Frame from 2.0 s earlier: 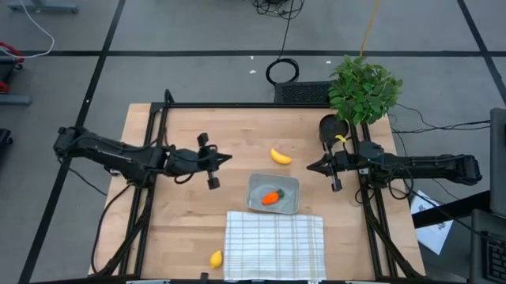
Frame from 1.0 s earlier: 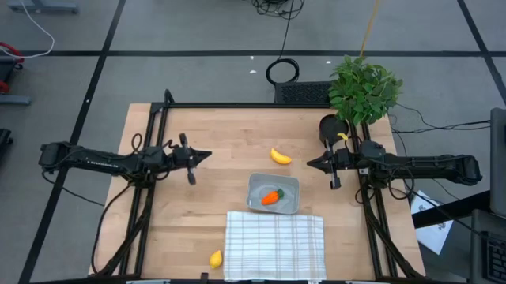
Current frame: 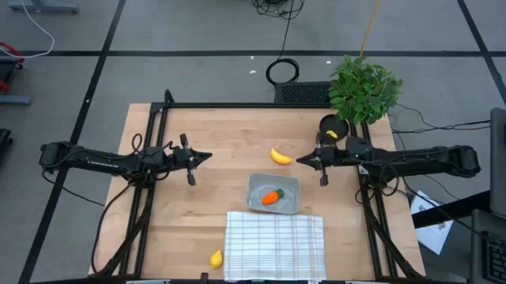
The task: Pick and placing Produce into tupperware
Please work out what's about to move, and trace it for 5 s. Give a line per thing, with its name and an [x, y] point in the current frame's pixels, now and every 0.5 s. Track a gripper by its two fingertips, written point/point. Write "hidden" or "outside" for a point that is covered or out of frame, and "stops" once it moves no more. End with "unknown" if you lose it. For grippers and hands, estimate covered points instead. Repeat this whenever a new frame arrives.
robot's right gripper: [296, 160]/[296, 160] [280, 152]/[280, 152] [274, 147]/[274, 147] [273, 142]/[273, 142] [269, 147]/[269, 147] [275, 150]/[275, 149] [279, 157]/[278, 146] [283, 160]/[280, 149] [283, 162]/[280, 151] [284, 165]/[282, 153] [285, 165]/[282, 156]

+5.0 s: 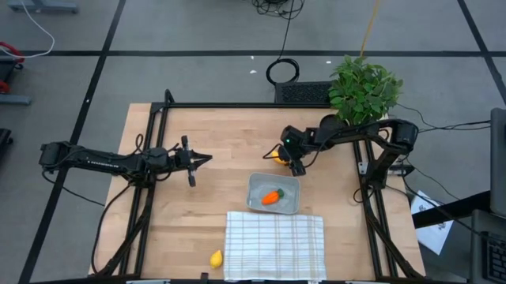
yellow banana: [280, 159] [278, 156] [276, 153] [272, 151] [267, 150] [268, 149] [277, 151] [286, 153] [290, 155] [292, 158] [291, 161]
robot's right gripper: [285, 165]/[282, 156] [284, 163]/[282, 158] [281, 158]/[280, 153] [279, 155]/[278, 149] [270, 157]/[269, 151] [273, 153]/[271, 147] [284, 158]/[282, 151] [293, 161]/[290, 154] [297, 163]/[294, 156] [299, 164]/[296, 158] [298, 169]/[295, 162]

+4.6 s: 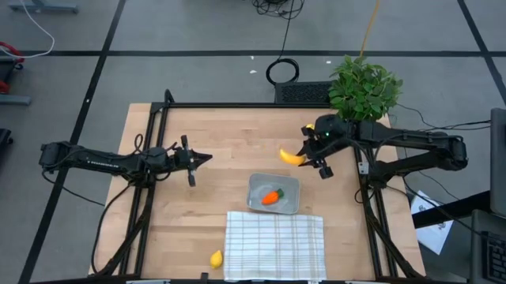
yellow banana: [292, 159] [291, 162] [291, 162] [284, 162] [273, 169] [272, 180] [273, 187] [273, 189] [275, 196] [270, 194] [270, 192]
robot's right gripper: [299, 166]/[296, 159] [298, 169]/[295, 162] [298, 169]/[295, 162] [290, 167]/[287, 161] [280, 176]/[277, 170] [280, 185]/[276, 179] [282, 192]/[278, 186] [281, 193]/[276, 187] [284, 200]/[279, 194] [278, 199]/[274, 193] [278, 198]/[275, 191]

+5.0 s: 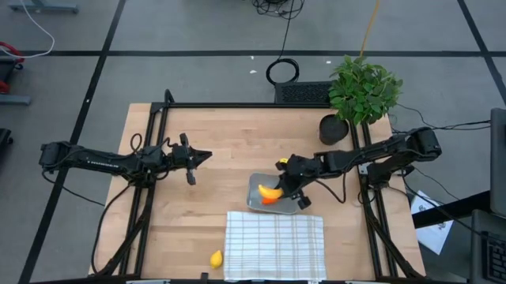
yellow banana: [270, 192] [271, 199] stops
robot's right gripper: [278, 198]/[275, 191] [280, 203]/[276, 197] [280, 205]/[276, 199] [280, 203]/[276, 198] [281, 203]/[277, 198] [281, 203]/[277, 198] [282, 203]/[277, 197] [281, 201]/[276, 194] [280, 197]/[279, 196] [275, 193]/[275, 193] [279, 171]/[279, 171]

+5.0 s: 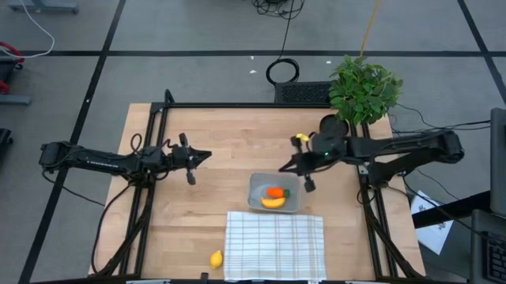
robot's left gripper: [212, 153]/[212, 155] [207, 150]/[207, 152] [192, 146]/[193, 147] [188, 144]/[189, 146] [189, 146]/[190, 147] [189, 146]/[190, 147] [189, 145]/[190, 147] [198, 165]/[199, 167] [206, 181]/[206, 183] [210, 204]/[210, 206] [215, 222]/[214, 224]
robot's right gripper: [279, 171]/[279, 171] [294, 164]/[294, 164] [306, 158]/[306, 158] [309, 154]/[309, 154] [310, 158]/[310, 158] stops

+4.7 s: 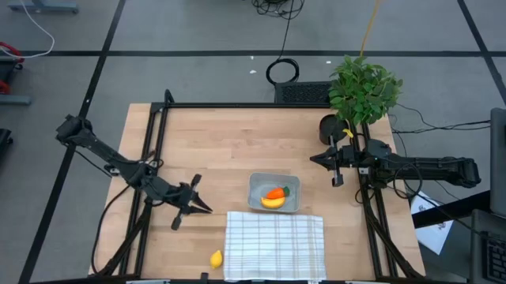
robot's left gripper: [212, 211]/[211, 213] [217, 225]/[217, 226] [216, 246]/[215, 248] [223, 252]/[223, 254] [215, 253]/[215, 259] [219, 253]/[219, 265] [228, 259]/[223, 274] [230, 252]/[228, 267] [222, 270]/outside [221, 258]/[225, 272] [223, 246]/[229, 258]

